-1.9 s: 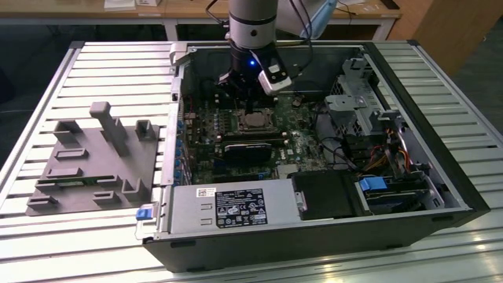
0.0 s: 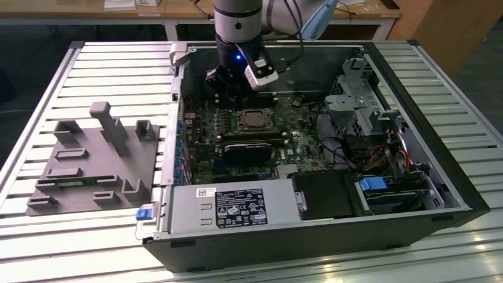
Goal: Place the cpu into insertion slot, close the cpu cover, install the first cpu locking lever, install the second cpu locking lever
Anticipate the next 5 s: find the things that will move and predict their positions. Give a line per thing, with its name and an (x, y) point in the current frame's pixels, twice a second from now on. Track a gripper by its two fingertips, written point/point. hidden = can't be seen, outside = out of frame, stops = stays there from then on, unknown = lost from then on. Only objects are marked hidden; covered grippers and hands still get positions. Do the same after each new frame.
metal CPU locking lever: (231, 103) (231, 103) (232, 102) (233, 102) (234, 101) (235, 101) (235, 100) (235, 100) (236, 100) (236, 100) (243, 102)
gripper: (240, 108)/(240, 108) (240, 106)/(240, 106) (238, 106)/(238, 106) (235, 105)/(235, 105) (232, 101)/(232, 101) (229, 96)/(229, 96) (227, 91)/(227, 91) (227, 90)/(227, 90) (228, 90)/(228, 90) (233, 90)/(233, 90) (240, 90)/(240, 90)

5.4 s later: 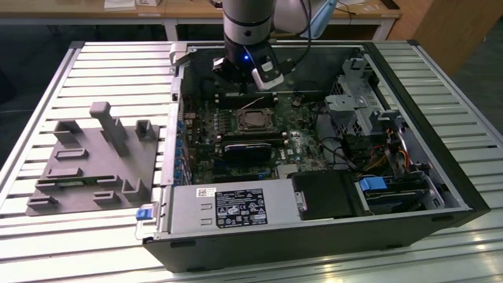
gripper: (245, 90)/(245, 90) (245, 90)/(245, 90) (249, 90)/(249, 90) (251, 90)/(251, 90) (252, 92)/(252, 92) (253, 93)/(253, 93) (254, 93)/(254, 93) (255, 93)/(255, 93) (257, 94)/(257, 94) stops

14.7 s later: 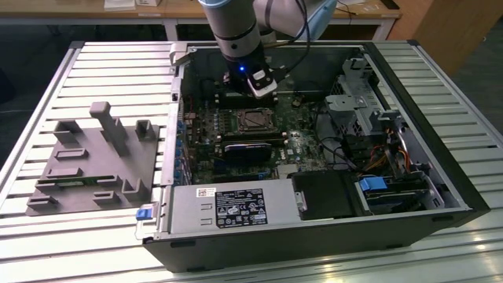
gripper: (260, 100)/(260, 100) (259, 101)/(259, 101) (258, 105)/(258, 105) (258, 107)/(258, 107) (257, 109)/(257, 109) (256, 111)/(256, 111) (257, 113)/(256, 113) stops

